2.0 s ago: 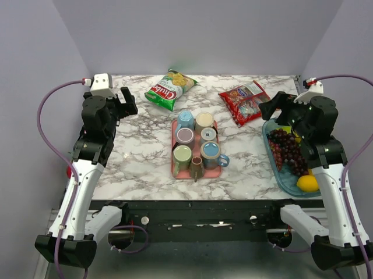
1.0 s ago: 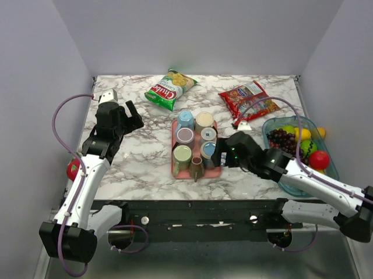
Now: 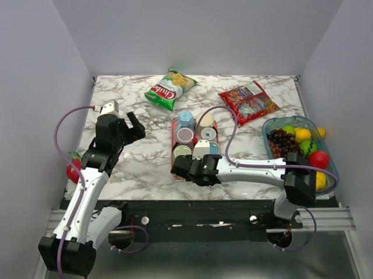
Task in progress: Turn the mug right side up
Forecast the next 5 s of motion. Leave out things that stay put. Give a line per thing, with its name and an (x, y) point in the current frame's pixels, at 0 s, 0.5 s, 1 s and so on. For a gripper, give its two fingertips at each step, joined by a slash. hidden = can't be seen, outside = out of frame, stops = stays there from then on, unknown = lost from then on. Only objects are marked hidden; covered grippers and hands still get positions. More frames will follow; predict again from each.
brown patterned mug: hidden hidden hidden hidden (206, 153) (201, 134) (195, 113) (189, 103) (188, 104) stops
robot's left gripper: (125, 133)/(143, 126) (125, 133)/(143, 127) (125, 133)/(143, 127) (125, 133)/(143, 127) (126, 133)/(144, 128) (146, 124)/(161, 126) (166, 130)/(173, 137) (181, 123)/(185, 130) (188, 118)/(190, 123) (189, 119)/(190, 122) (187, 122)/(187, 122)
robot's right gripper: (191, 174)/(203, 174) (191, 175)/(199, 175) (195, 175)/(198, 175) (198, 174)/(198, 174) (207, 166)/(207, 166) (201, 130)/(201, 130) (199, 114)/(199, 114) (189, 115)/(189, 115) (188, 118)/(188, 118) stops

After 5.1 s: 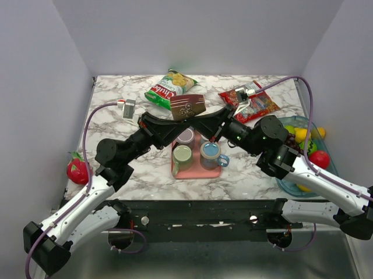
brown patterned mug: (188, 107) (182, 102) (155, 97) hidden hidden hidden hidden (127, 120) hidden hidden hidden
robot's left gripper: (187, 122)/(187, 122) (181, 115)/(181, 115) (154, 108)/(156, 108) (130, 116)/(131, 115) (128, 122)/(129, 122) (125, 124)/(132, 122) (116, 123)/(133, 115) (121, 114)/(140, 109) (135, 114)/(153, 112) stops
robot's right gripper: (187, 120)/(187, 120) (182, 131)/(192, 124) (198, 136)/(214, 133) (210, 136)/(227, 135) (216, 142)/(233, 141) (215, 144)/(233, 143) (216, 148)/(234, 148) (210, 159)/(228, 153) (213, 173)/(225, 157) (213, 172)/(223, 157) (213, 172)/(220, 160)

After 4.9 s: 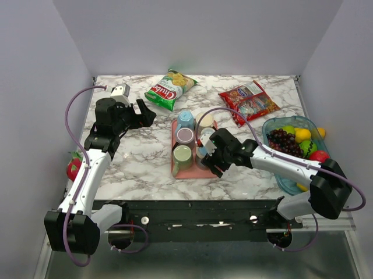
blue butterfly mug: (206, 156) (206, 156) (206, 156) (209, 154) (209, 133) (207, 112) (203, 96) (203, 95) (205, 93) (206, 93) (211, 94)
robot's left gripper: (138, 114)/(155, 113) (138, 114)/(155, 114) (138, 114)/(155, 114) (140, 114)/(156, 113) (147, 115)/(161, 117) (173, 126)/(181, 134) (198, 119)/(203, 127) (200, 107)/(202, 115) (206, 109)/(206, 113) (205, 109)/(205, 111) (203, 106)/(205, 107)
robot's right gripper: (213, 172)/(221, 159) (214, 166)/(220, 157) (216, 162)/(218, 159) (217, 158)/(220, 156) (221, 144)/(224, 141) (214, 120)/(217, 118) (211, 109)/(213, 107) (209, 113)/(211, 110) (211, 110)/(212, 108) (209, 112)/(210, 110) (204, 121)/(213, 114)

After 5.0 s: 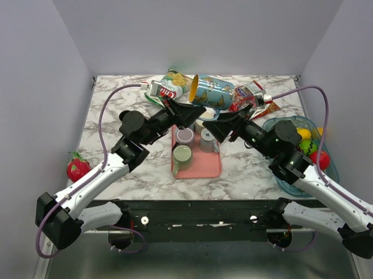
blue butterfly mug: (212, 94) (180, 99) (158, 107) (150, 111) hidden hidden hidden (148, 117) stops
robot's left gripper: (202, 105)/(204, 106) (172, 111)/(176, 112) (158, 119)/(162, 119) (147, 124)/(151, 123) (147, 124)/(151, 123) (143, 122)/(160, 117) (157, 125)/(176, 124) (163, 161)/(178, 160) (161, 162)/(173, 161) (167, 169)/(177, 170) (170, 171)/(181, 173)
robot's right gripper: (204, 122)/(213, 115) (208, 129)/(222, 126) (209, 132)/(225, 130) (210, 136)/(225, 134) (209, 137)/(225, 135) (208, 142)/(225, 140) (206, 144)/(223, 143) (203, 149)/(220, 149) (200, 153)/(217, 152) (189, 155)/(206, 154) (184, 165)/(201, 163)

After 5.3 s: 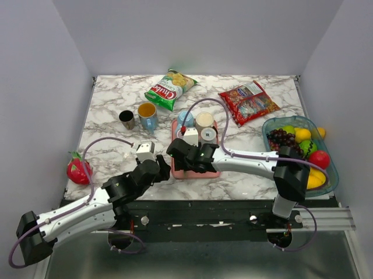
light green mug: hidden hidden hidden hidden (185, 162) (185, 149) (188, 136) (185, 132) (185, 129) (190, 125) (149, 117)
robot's left gripper: (159, 168)/(170, 167) (152, 167)/(165, 166) (151, 166)/(164, 165) (151, 165)/(163, 164) (155, 165)/(169, 164) (166, 166)/(180, 168) (180, 160)/(187, 168) (190, 153)/(192, 159) (193, 148)/(193, 151) (195, 145)/(196, 146) (170, 131)/(172, 131)
robot's right gripper: (178, 164)/(192, 162) (183, 166)/(190, 166) (189, 166)/(191, 166) (191, 167)/(193, 167) (188, 168)/(190, 168) (190, 159)/(192, 159) (194, 144)/(196, 144) (191, 144)/(192, 144) (191, 144)/(192, 143) (193, 143)/(196, 142) (203, 147)/(217, 148)

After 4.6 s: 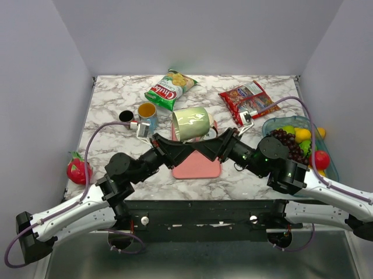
light green mug: (191, 124) (142, 115) (106, 114) (108, 118) (108, 124) (108, 126) hidden hidden (108, 127) stops
robot's left gripper: (195, 143)/(196, 144) (161, 128)/(164, 128) (113, 132)/(115, 131) (115, 137)/(117, 136) (116, 137)/(118, 136) (108, 138)/(124, 129) (110, 126)/(127, 116) (140, 132)/(157, 128) (148, 136)/(162, 134) stops
robot's right gripper: (193, 143)/(198, 142) (206, 149)/(220, 150) (210, 154)/(228, 155) (212, 153)/(230, 154) (213, 152)/(231, 154) (213, 152)/(231, 154) (212, 153)/(231, 148) (213, 148)/(227, 140) (210, 148)/(217, 142) (210, 149)/(217, 143) (211, 146)/(213, 145)

